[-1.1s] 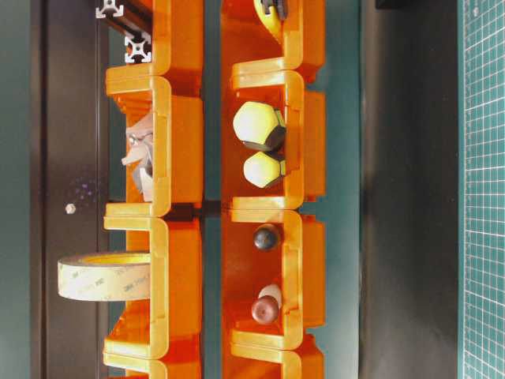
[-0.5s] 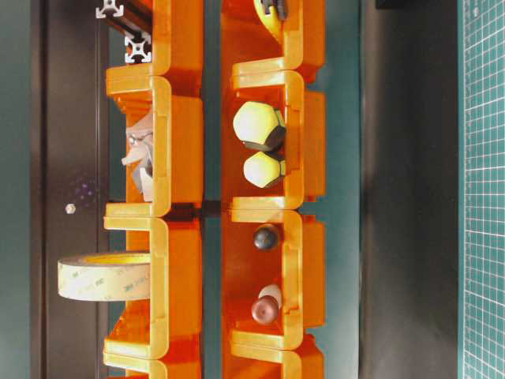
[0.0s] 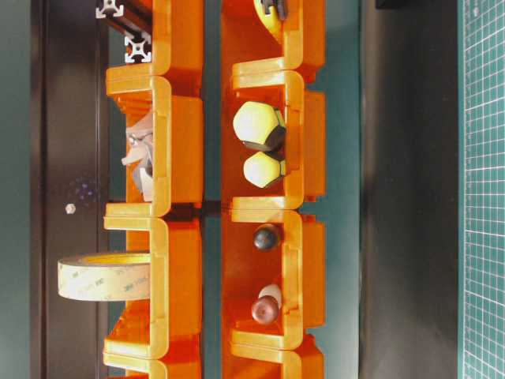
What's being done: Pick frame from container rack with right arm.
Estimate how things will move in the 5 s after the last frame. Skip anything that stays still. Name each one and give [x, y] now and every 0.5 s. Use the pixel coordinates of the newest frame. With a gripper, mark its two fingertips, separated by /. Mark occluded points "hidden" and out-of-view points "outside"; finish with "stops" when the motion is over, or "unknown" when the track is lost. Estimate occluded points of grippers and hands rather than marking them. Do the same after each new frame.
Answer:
black aluminum extrusion frame: [133, 27] [133, 27] [133, 27] [133, 27] [133, 27] [102, 20] [52, 8] [99, 21] [473, 30] [449, 108] [462, 153]
black robot gripper: outside outside outside [60, 4]/[130, 0] [98, 20]/[163, 15] outside outside outside outside [395, 76]/[448, 40] [406, 130]/[453, 98]

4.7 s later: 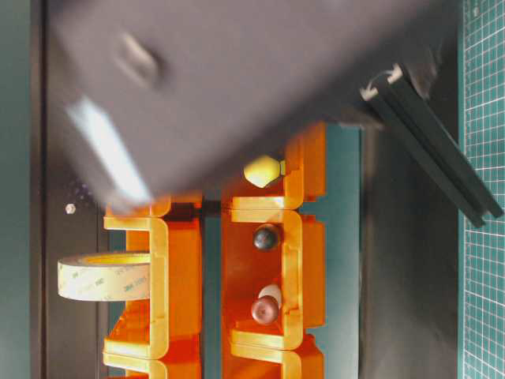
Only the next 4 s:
black aluminum extrusion frame: [436, 150] [479, 155] [502, 178] stops
black robot gripper: [379, 124]/[426, 93] [422, 135]/[469, 101] [418, 150]/[482, 98] [369, 111]/[436, 66] [258, 54]/[309, 26] [183, 17]/[221, 2] outside outside outside

